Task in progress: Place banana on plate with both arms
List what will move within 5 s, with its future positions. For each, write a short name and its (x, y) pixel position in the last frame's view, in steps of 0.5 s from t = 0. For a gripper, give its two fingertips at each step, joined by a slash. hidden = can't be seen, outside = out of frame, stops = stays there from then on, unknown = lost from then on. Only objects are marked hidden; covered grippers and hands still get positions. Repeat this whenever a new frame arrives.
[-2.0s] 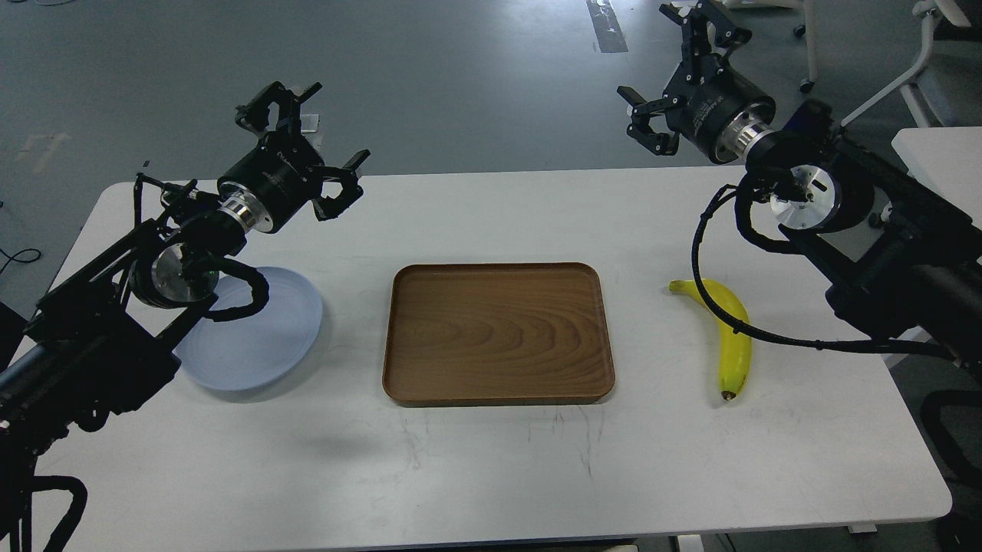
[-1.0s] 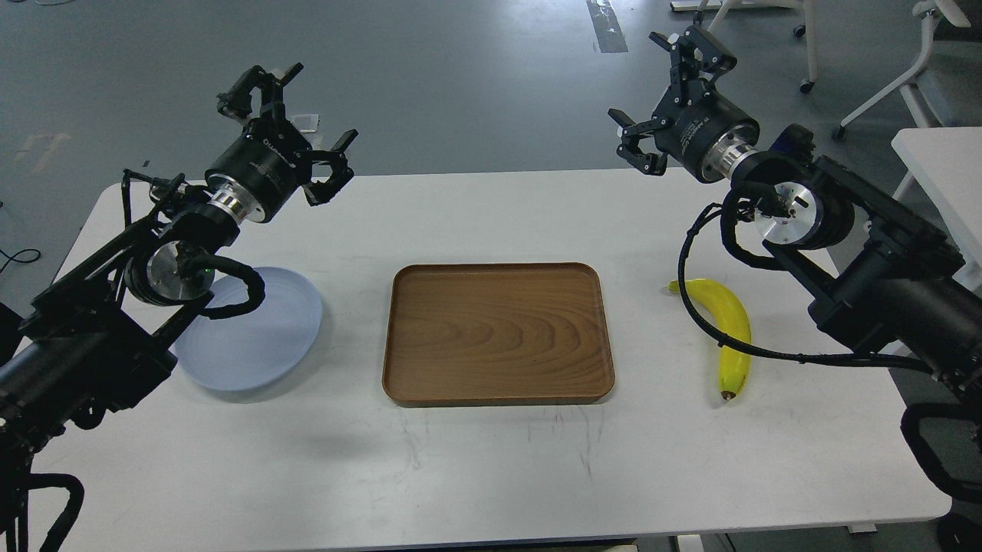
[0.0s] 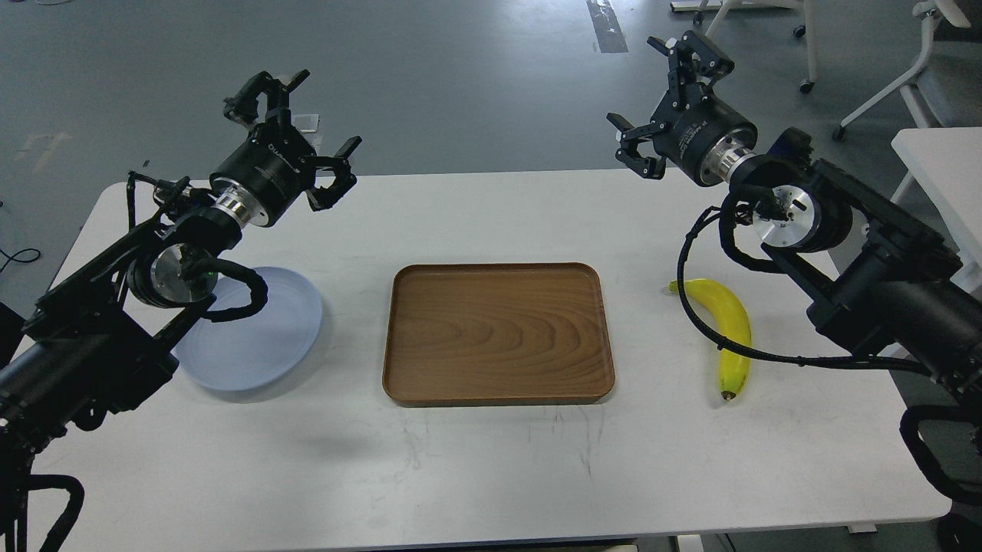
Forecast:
light blue plate: (249, 328) (249, 328) (249, 328) (249, 328) (249, 328) (249, 328) (249, 328) (246, 328) (241, 328) (247, 330) (281, 298)
robot's left gripper: (299, 69)/(350, 128) (292, 76)/(342, 135) (264, 93)/(241, 135) (208, 246)/(152, 245) (194, 305)/(137, 309) (195, 316)/(139, 321) (200, 320)/(149, 328) (203, 328)/(172, 333) (176, 332)/(176, 332) (182, 329)/(182, 329) (221, 274)/(221, 274)
robot's right gripper: (654, 41)/(614, 111) (654, 45)/(614, 115) (704, 48)/(660, 116) (717, 43)/(672, 111) (716, 43)/(671, 111) (718, 44)/(673, 112) (720, 43)/(675, 111) (722, 43)/(677, 111) (727, 41)/(681, 109) stops

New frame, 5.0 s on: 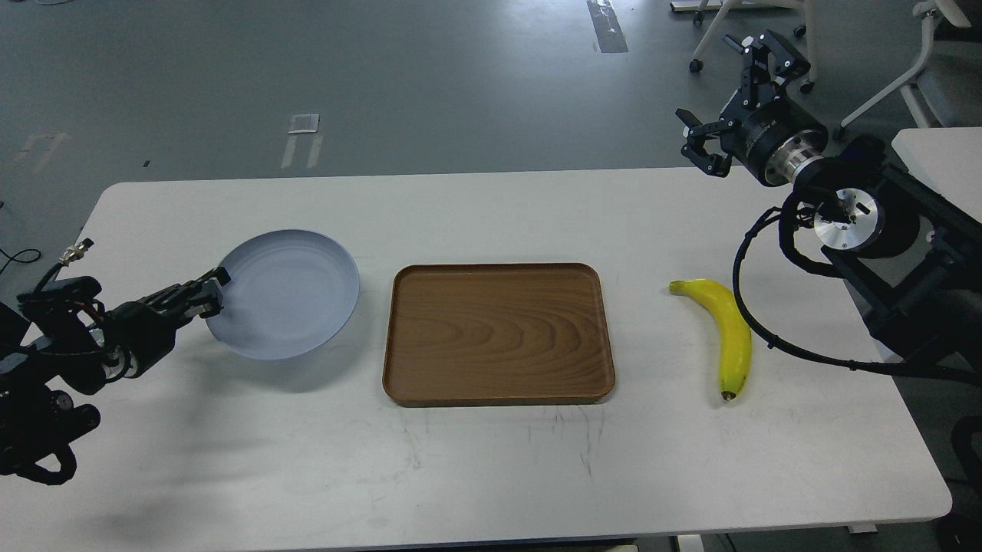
light blue plate: (284, 294) (406, 277) (501, 311) (502, 325) (509, 331) stops
yellow banana: (726, 328) (726, 328) (726, 328) (726, 328) (726, 328) (726, 328) (726, 328) (729, 330) (712, 286) (587, 260) (526, 299)
robot's left gripper: (228, 265)/(228, 265) (370, 227)/(370, 227) (462, 262)/(462, 262) (462, 274)/(462, 274) (491, 272)/(449, 260) (408, 16)/(401, 73) (351, 26)/(382, 95) (336, 26)/(370, 94) (320, 18)/(356, 86) (327, 12)/(363, 81) (317, 10)/(354, 79)
robot's right gripper: (731, 38)/(684, 106) (737, 30)/(689, 99) (758, 15)/(706, 85) (758, 14)/(706, 84) (758, 17)/(707, 87) (728, 90)/(755, 135) (739, 276)/(791, 270) (727, 334)/(760, 331) (711, 288)/(718, 288) (556, 287)/(562, 285) (516, 308)/(525, 303)

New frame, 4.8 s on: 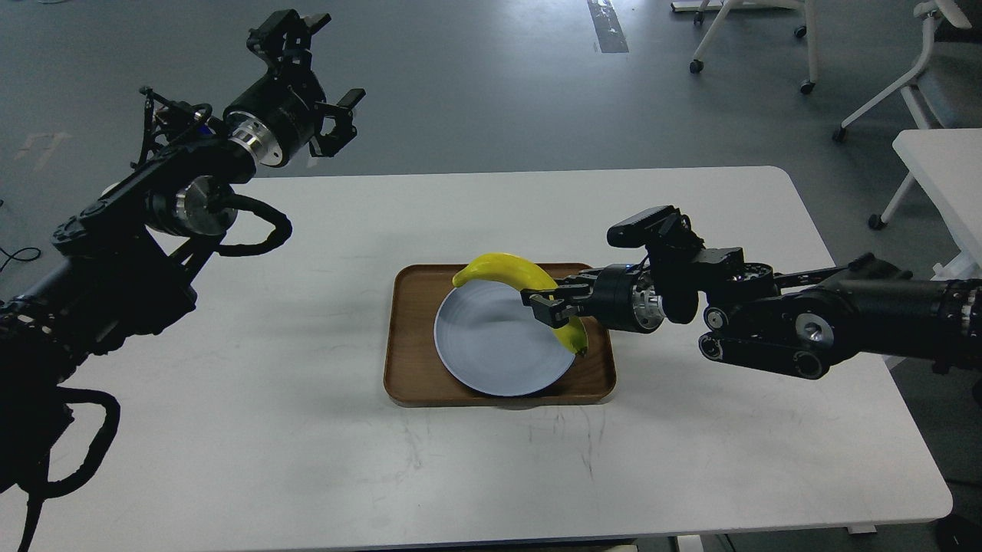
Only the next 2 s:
yellow banana: (529, 291) (522, 311) stops
robot's left gripper: (320, 10)/(357, 79) (311, 10)/(348, 79) (306, 8)/(344, 77) (305, 2)/(344, 71) (299, 28)/(346, 91)
robot's right gripper: (535, 295)/(542, 292) (521, 318)/(532, 312) (520, 318)/(565, 297) (520, 241)/(570, 233) (617, 7)/(600, 84)

